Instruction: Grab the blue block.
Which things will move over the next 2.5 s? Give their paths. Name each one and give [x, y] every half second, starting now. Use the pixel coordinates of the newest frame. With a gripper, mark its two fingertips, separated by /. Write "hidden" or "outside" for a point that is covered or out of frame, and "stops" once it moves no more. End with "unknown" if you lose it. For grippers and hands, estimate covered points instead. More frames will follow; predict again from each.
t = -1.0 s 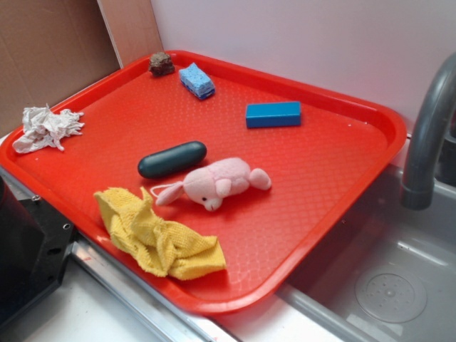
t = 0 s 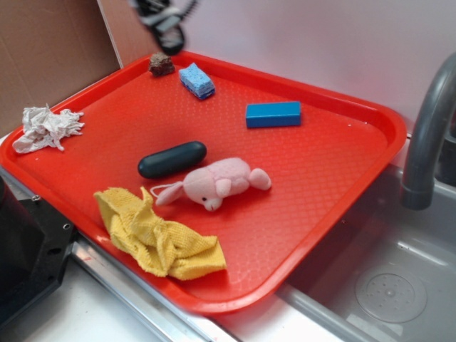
blue rectangular block: [274, 115] [274, 115] [276, 114] [270, 101] [180, 39] hidden
black robot gripper: [174, 51]/[165, 18] [245, 109]/[236, 71] [271, 147]/[266, 110] [264, 133]/[257, 108] [192, 59]/[165, 45] outside

